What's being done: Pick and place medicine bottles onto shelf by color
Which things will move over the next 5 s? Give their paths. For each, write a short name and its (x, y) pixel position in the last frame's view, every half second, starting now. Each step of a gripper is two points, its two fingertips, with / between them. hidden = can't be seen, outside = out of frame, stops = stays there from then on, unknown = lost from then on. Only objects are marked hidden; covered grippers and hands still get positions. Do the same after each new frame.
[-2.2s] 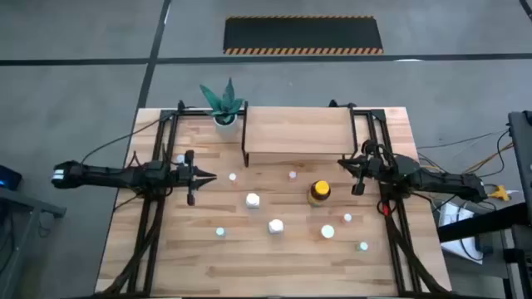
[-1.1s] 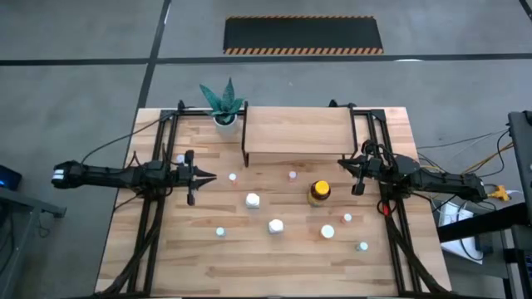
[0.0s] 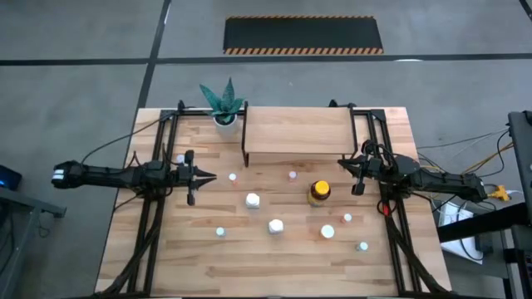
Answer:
robot's left gripper: (217, 178)/(217, 179) (218, 177)/(218, 178) (211, 167)/(211, 168) (199, 159)/(199, 160) (188, 153)/(188, 154) stops
robot's right gripper: (334, 164)/(334, 164) (334, 164)/(334, 164) (334, 164)/(334, 164) (334, 163)/(334, 163) (339, 161)/(339, 161) (345, 157)/(345, 157) (336, 158)/(336, 158) (327, 169)/(327, 169) (322, 172)/(322, 172) (323, 182)/(325, 169) (323, 193)/(325, 175)

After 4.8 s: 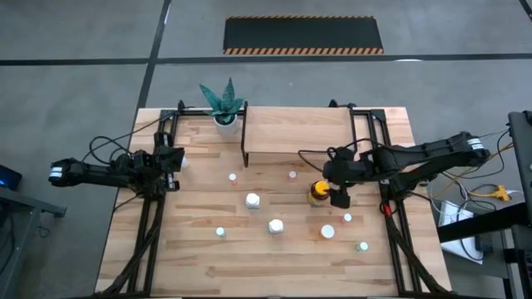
brown bottle with yellow cap: (318, 194) (318, 194) (318, 194) (318, 194) (309, 198) (300, 153) (296, 138) (292, 131) (291, 128) (288, 127) (282, 127)
robot's right gripper: (324, 191)/(326, 173) (321, 199)/(323, 181) (318, 198)/(320, 181) (318, 196)/(320, 184) (309, 197)/(312, 186) (300, 150)/(306, 140) (290, 127)/(295, 117) (289, 126)/(295, 115) (291, 120)/(297, 107) (316, 120)/(318, 117) (304, 127)/(304, 127)

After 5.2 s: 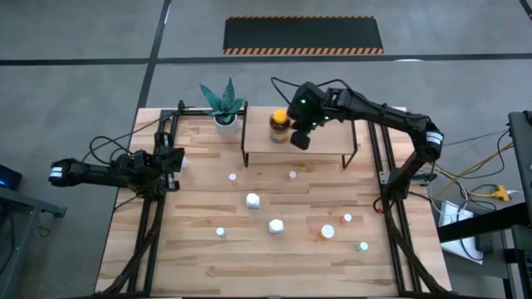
brown bottle with yellow cap: (279, 126) (268, 124) (259, 123) stops
robot's left gripper: (192, 152)/(192, 153) (192, 152)/(192, 153) (192, 152)/(192, 153) (192, 152)/(192, 153) (198, 152)/(197, 153) (215, 155)/(215, 156) (253, 161)/(253, 161) (236, 175)/(237, 176) (224, 179)/(227, 184) (231, 172)/(234, 182) (232, 171)/(236, 181)
robot's right gripper: (290, 128)/(290, 128) (273, 128)/(273, 127) (278, 129)/(278, 129) (301, 168)/(301, 168) (314, 192)/(314, 192) (320, 194)/(320, 194) (323, 192)/(323, 192) (328, 189)/(328, 189) (331, 194)/(331, 194) stops

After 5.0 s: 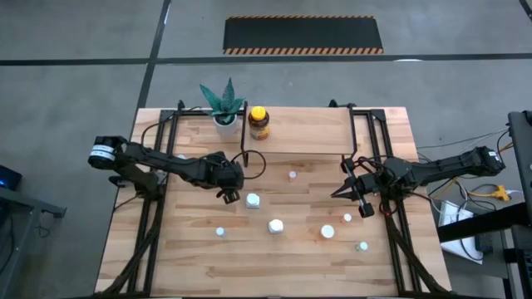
robot's left gripper: (232, 171)/(236, 181) (233, 174)/(235, 180) (235, 178)/(236, 183) (246, 185)/(248, 190) (268, 183)/(270, 188) (287, 150)/(288, 156) (286, 135)/(288, 140) (287, 134)/(289, 138) stops

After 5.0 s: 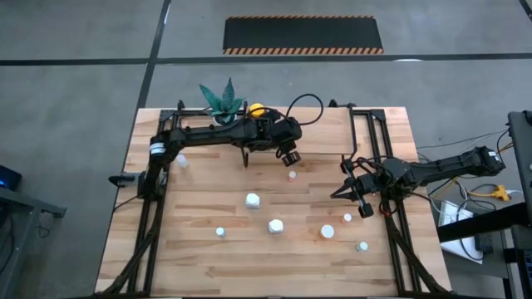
small pink bottle with white cap: hidden hidden (292, 141) (292, 141) (292, 141) (292, 141) (292, 139) (291, 133) (291, 127) stops
robot's left gripper: (290, 133)/(293, 139) (289, 132)/(293, 141) (286, 142)/(290, 153) (269, 186)/(269, 199) (247, 180)/(247, 193) (233, 171)/(235, 183) (228, 166)/(230, 179) (229, 166)/(231, 180) (229, 165)/(232, 177) (228, 156)/(233, 167) (243, 182)/(246, 192)
robot's right gripper: (331, 197)/(331, 197) (331, 197)/(331, 197) (327, 191)/(327, 191) (317, 178)/(317, 178) (307, 170)/(307, 170) (297, 151)/(297, 151) (290, 144)/(290, 144) (288, 139)/(288, 139) (288, 132)/(288, 132) (295, 137)/(295, 137) (307, 168)/(307, 168)

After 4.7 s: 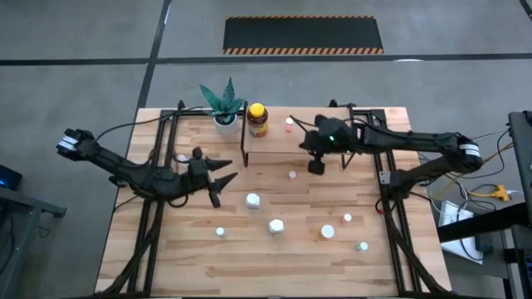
small teal bottle with white cap: (220, 233) (220, 233) (220, 233) (220, 233) (220, 233) (220, 233) (221, 232) (240, 227) (262, 186) (272, 148) (275, 138)
robot's left gripper: (233, 162)/(237, 172) (243, 193)/(246, 204) (210, 219)/(212, 236) (210, 228)/(215, 242) (219, 226)/(223, 238) (222, 223)/(227, 234) (222, 225)/(224, 232) (243, 226)/(245, 230) (267, 174)/(269, 179) (274, 140)/(276, 145) (276, 136)/(278, 140)
robot's right gripper: (299, 147)/(299, 147) (308, 179)/(308, 179) (307, 190)/(307, 190) (306, 190)/(306, 190) (305, 189)/(305, 189) (305, 189)/(305, 189) (305, 189)/(305, 189) (312, 190)/(312, 190) stops

